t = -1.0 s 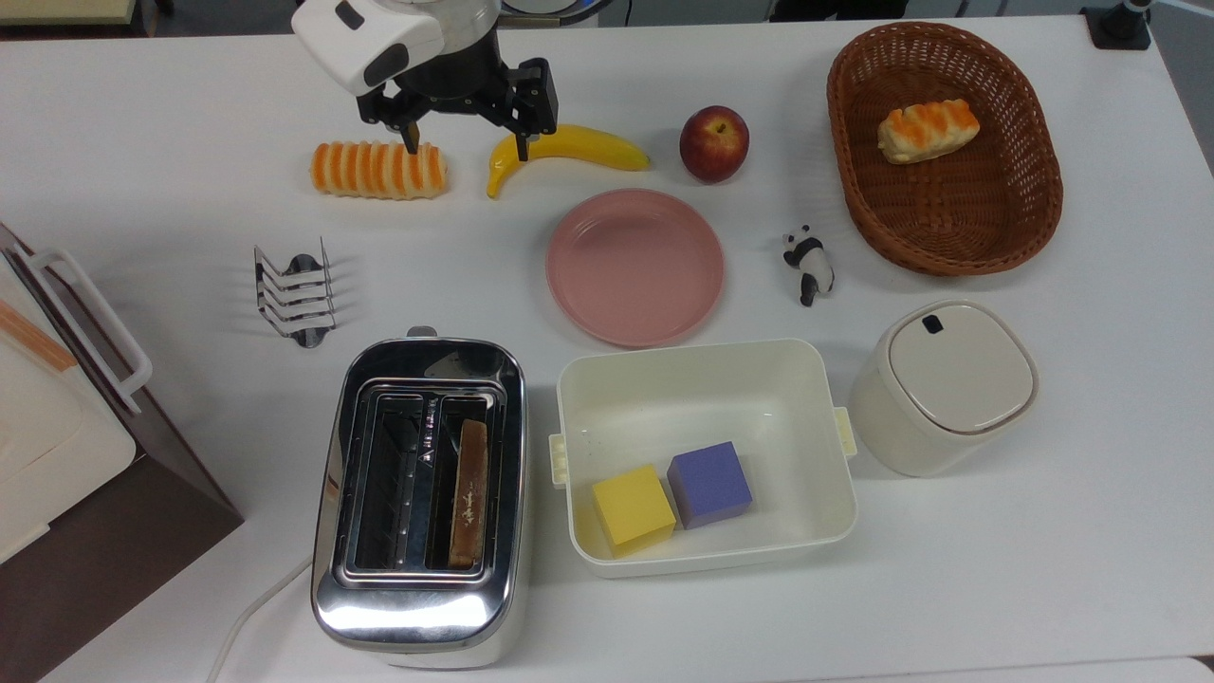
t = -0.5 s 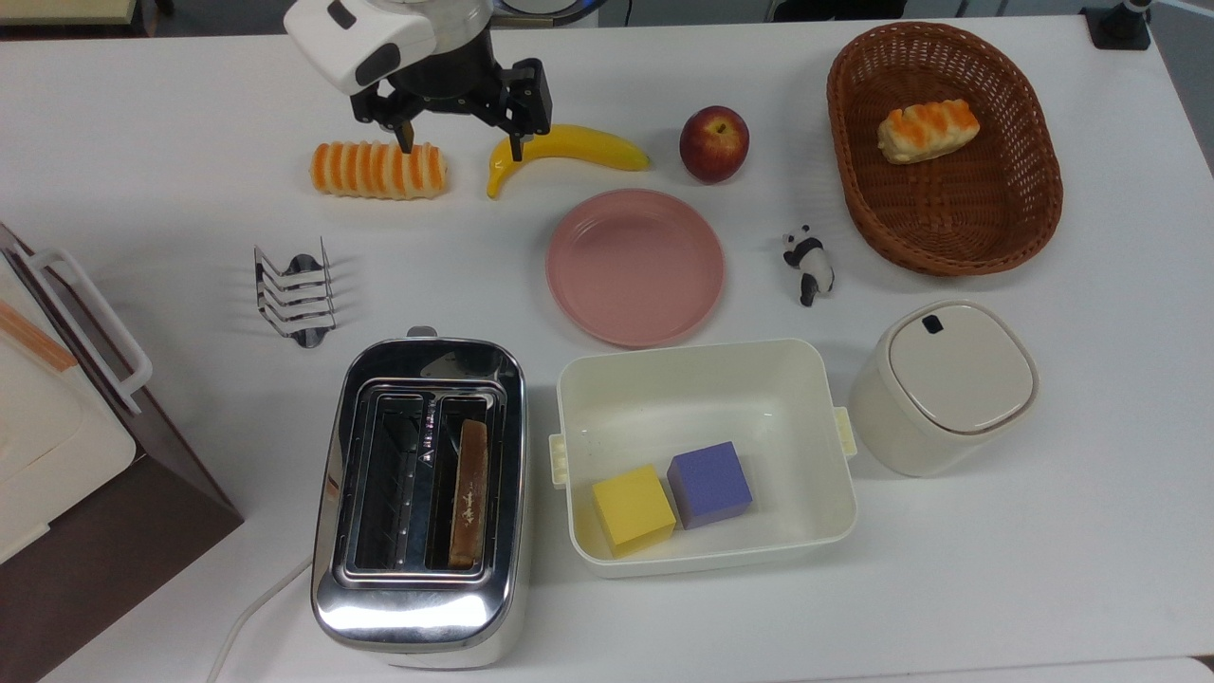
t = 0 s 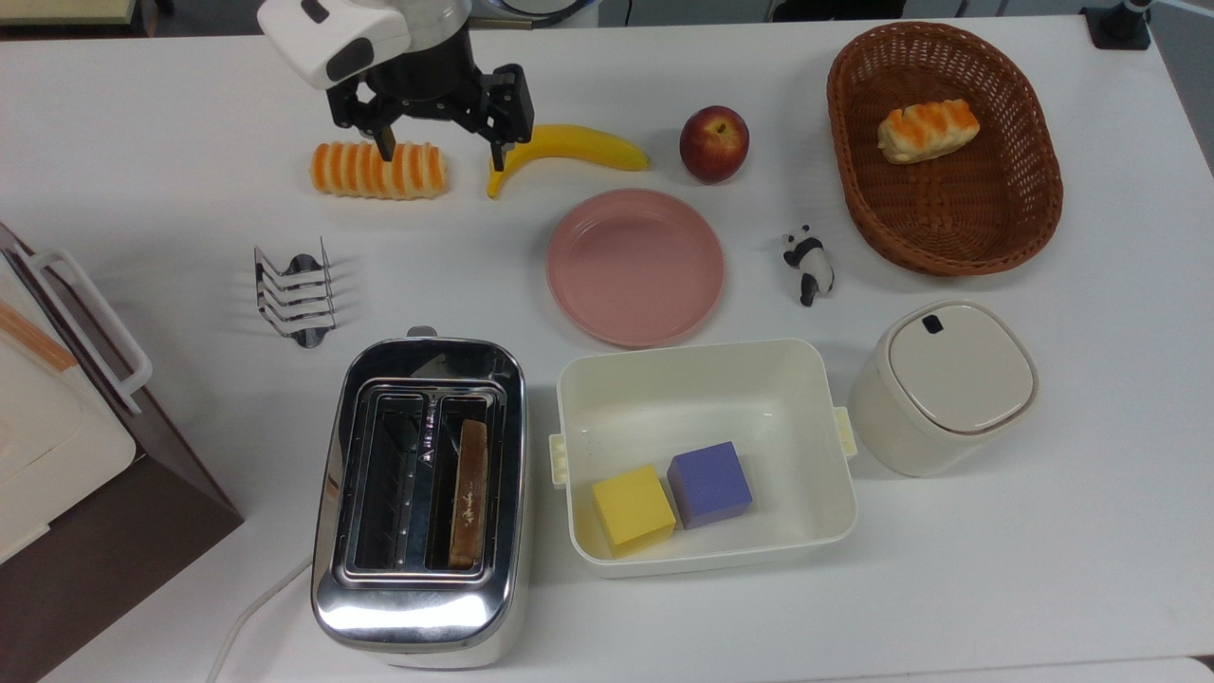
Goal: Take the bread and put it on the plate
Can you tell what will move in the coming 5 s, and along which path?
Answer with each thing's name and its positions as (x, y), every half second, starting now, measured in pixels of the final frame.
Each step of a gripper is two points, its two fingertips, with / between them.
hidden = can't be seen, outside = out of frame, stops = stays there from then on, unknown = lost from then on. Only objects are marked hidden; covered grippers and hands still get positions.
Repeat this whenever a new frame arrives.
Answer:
slice of bread: (470, 491) (470, 491) (470, 491) (470, 491) (470, 491) (470, 491) (469, 491) (443, 484) (461, 329) (603, 197) (635, 212)
gripper: (395, 153)/(497, 163) (378, 157)/(481, 168) (359, 181)/(467, 192) (327, 260)/(442, 274) (352, 360)/(462, 372) (434, 410)/(541, 419) (447, 457)/(497, 465) (438, 440)/(452, 443) (435, 261)/(449, 263) (593, 178)/(604, 177) (630, 208)/(639, 207)

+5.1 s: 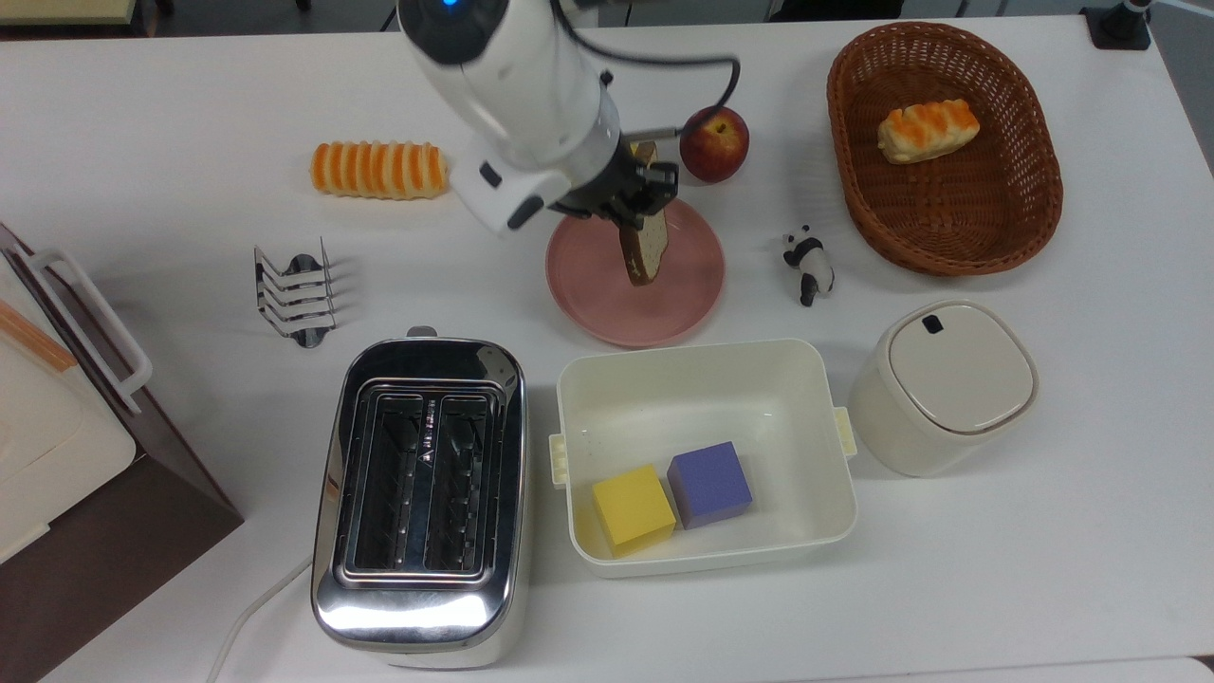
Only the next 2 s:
slice of bread: (643, 216) (659, 243) (645, 252) stops
gripper: (631, 220)/(640, 220) (625, 256)/(662, 256) (492, 228)/(585, 236) (391, 157)/(496, 166) (347, 101)/(456, 105)

